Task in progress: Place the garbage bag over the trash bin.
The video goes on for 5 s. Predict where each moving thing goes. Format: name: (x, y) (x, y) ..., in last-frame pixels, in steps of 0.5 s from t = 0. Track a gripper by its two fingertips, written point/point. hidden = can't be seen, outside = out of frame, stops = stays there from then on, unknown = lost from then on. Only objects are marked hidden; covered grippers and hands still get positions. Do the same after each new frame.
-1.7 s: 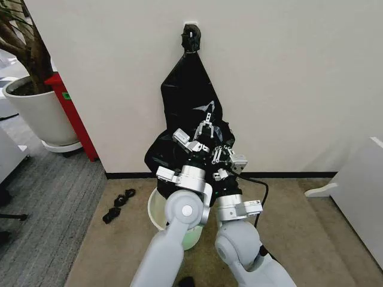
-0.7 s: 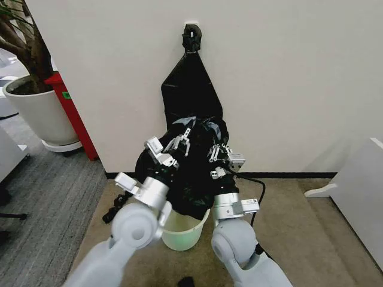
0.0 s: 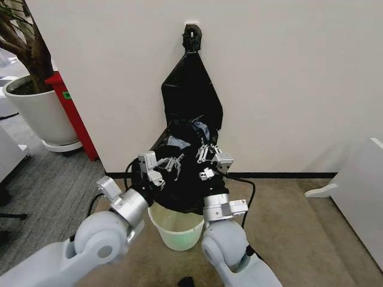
black garbage bag with blue-gray patches: (181, 167) (185, 173) (190, 179) (193, 186) (189, 191) (187, 193) (188, 193) (188, 193) (189, 193) (190, 192) (182, 194)
robot's left gripper: (187, 148)/(187, 148) (184, 148)/(184, 148) (184, 147)/(184, 147) (184, 147)/(184, 147) (184, 147)/(184, 147) (184, 147)/(184, 147) (184, 147)/(184, 147) (184, 147)/(184, 147) (184, 147)/(184, 147) (180, 148)/(181, 148) (139, 157)/(152, 157)
robot's right gripper: (206, 129)/(206, 129) (212, 154)/(212, 154) (236, 159)/(236, 159) (244, 163)/(244, 163) (232, 182)/(231, 182) (226, 192)/(226, 192) (229, 191)/(229, 191) (225, 206)/(225, 206) (219, 210)/(219, 210) (235, 185)/(223, 186) (244, 185)/(218, 187)

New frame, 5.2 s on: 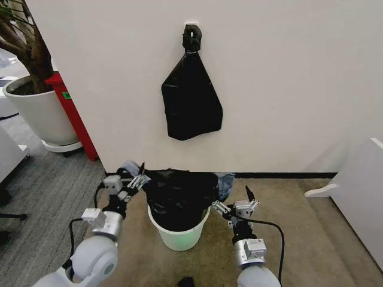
black garbage bag with blue-gray patches: (178, 194) (171, 196) (177, 200) (177, 197) (177, 195) (178, 195) (181, 197) (178, 199) (177, 202) stops
robot's left gripper: (122, 166)/(141, 165) (105, 179)/(126, 177) (105, 179)/(126, 177) (106, 178)/(127, 177) (106, 178)/(127, 177) (106, 178)/(127, 177) (106, 178)/(127, 177) (139, 180)/(148, 181) (151, 177)/(151, 177) stops
robot's right gripper: (244, 185)/(218, 187) (239, 191)/(216, 193) (228, 201)/(219, 201) (218, 208)/(218, 208) (221, 196)/(221, 196) (229, 173)/(229, 173) (225, 178)/(214, 181) (232, 178)/(207, 185) (232, 176)/(216, 180) (232, 174)/(212, 178) (235, 173)/(208, 178)

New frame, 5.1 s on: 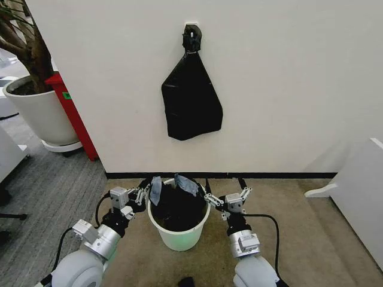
black garbage bag with blue-gray patches: (177, 203) (177, 203) (177, 203) (177, 203) (177, 203) (177, 203) (177, 203) (177, 202) (177, 203) (179, 210) (179, 216)
robot's left gripper: (151, 177)/(151, 177) (136, 169)/(146, 170) (135, 185)/(156, 186) (134, 177)/(154, 177) (147, 181)/(165, 182) (150, 185)/(165, 185) (155, 186)/(159, 186) (156, 186)/(156, 186) (153, 190)/(153, 190) (153, 213)/(153, 213) (150, 222)/(150, 222)
robot's right gripper: (235, 173)/(209, 178) (233, 174)/(207, 178) (215, 179)/(191, 184) (205, 179)/(184, 187) (206, 181)/(185, 189) (205, 184)/(185, 192) (199, 187)/(187, 192) (197, 190)/(196, 190) (202, 189)/(202, 189) (204, 202)/(204, 203) (210, 213)/(210, 213)

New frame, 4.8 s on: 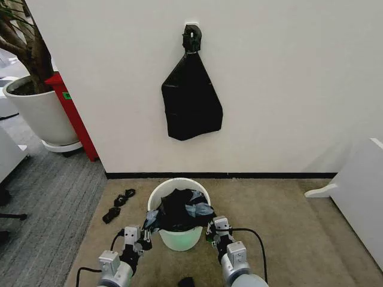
black garbage bag with blue-gray patches: (180, 213) (178, 220) (177, 219) (172, 218) stops
robot's left gripper: (151, 220)/(151, 220) (146, 225)/(146, 225) (144, 220)/(144, 220) (137, 215)/(137, 215) (138, 210)/(139, 210) (135, 213)/(148, 214) (117, 214)/(140, 215) (107, 198)/(133, 196) (71, 190)/(101, 184) (78, 198)/(106, 192) (86, 200)/(113, 194)
robot's right gripper: (209, 211)/(208, 211) (211, 220)/(211, 220) (211, 220)/(211, 220) (211, 222)/(211, 222) (210, 223)/(210, 223) (210, 224)/(199, 228) (218, 222)/(195, 229) (221, 181)/(197, 190) (184, 165)/(176, 186) (183, 172)/(177, 191) (177, 173)/(173, 186)

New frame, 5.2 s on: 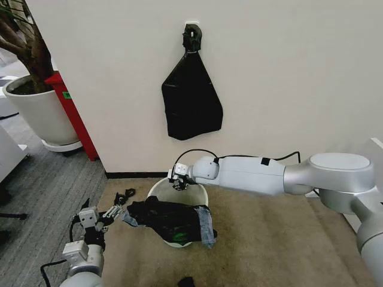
black garbage bag with blue-gray patches: (172, 221) (161, 217) (165, 220) (183, 218) (183, 210) (181, 205) (183, 199) stops
pale green trash bin: (178, 211) (174, 209) (181, 212) (197, 210) (198, 209) stops
robot's left gripper: (88, 200)/(115, 194) (91, 201)/(118, 195) (95, 200)/(121, 195) (96, 202)/(122, 197) (97, 203)/(124, 198) (111, 204)/(135, 199) (114, 189)/(137, 185) (121, 171)/(142, 168) (147, 165)/(163, 164) (144, 171)/(161, 169) (148, 173)/(165, 171)
robot's right gripper: (175, 176)/(173, 186) (184, 179)/(184, 183) (198, 193)/(197, 194) (222, 193)/(222, 193) (225, 210)/(225, 210) (221, 209)/(221, 209) (228, 195)/(216, 199) (219, 161)/(198, 168) (204, 164)/(182, 166) (199, 175)/(178, 176) (197, 186)/(179, 186)

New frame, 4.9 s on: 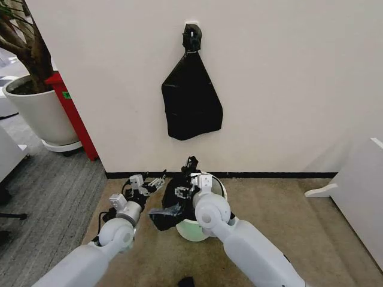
black garbage bag with blue-gray patches: (181, 199) (181, 199) (182, 198) (183, 197) (183, 197) (183, 197) (182, 197) (182, 196) (181, 196) (175, 187) (177, 186)
pale green trash bin: (197, 206) (197, 206) (197, 206) (197, 206) (197, 206) (197, 206) (196, 205) (194, 204) (193, 203) (184, 195) (183, 198)
robot's left gripper: (148, 173)/(164, 171) (152, 174)/(168, 172) (156, 184)/(170, 182) (161, 184)/(172, 183) (161, 184)/(172, 183) (165, 186)/(175, 185) (169, 192)/(178, 193) (173, 194)/(175, 194) (168, 190)/(169, 190) (159, 183)/(160, 183) (156, 184)/(156, 184)
robot's right gripper: (198, 186)/(179, 186) (190, 186)/(182, 186) (188, 183)/(188, 183) (188, 180)/(188, 180) (188, 179)/(188, 179) (187, 179)/(187, 179) (187, 178)/(187, 178) (187, 177)/(186, 177) (187, 177)/(187, 177) (195, 179)/(194, 179) (203, 177)/(203, 177)

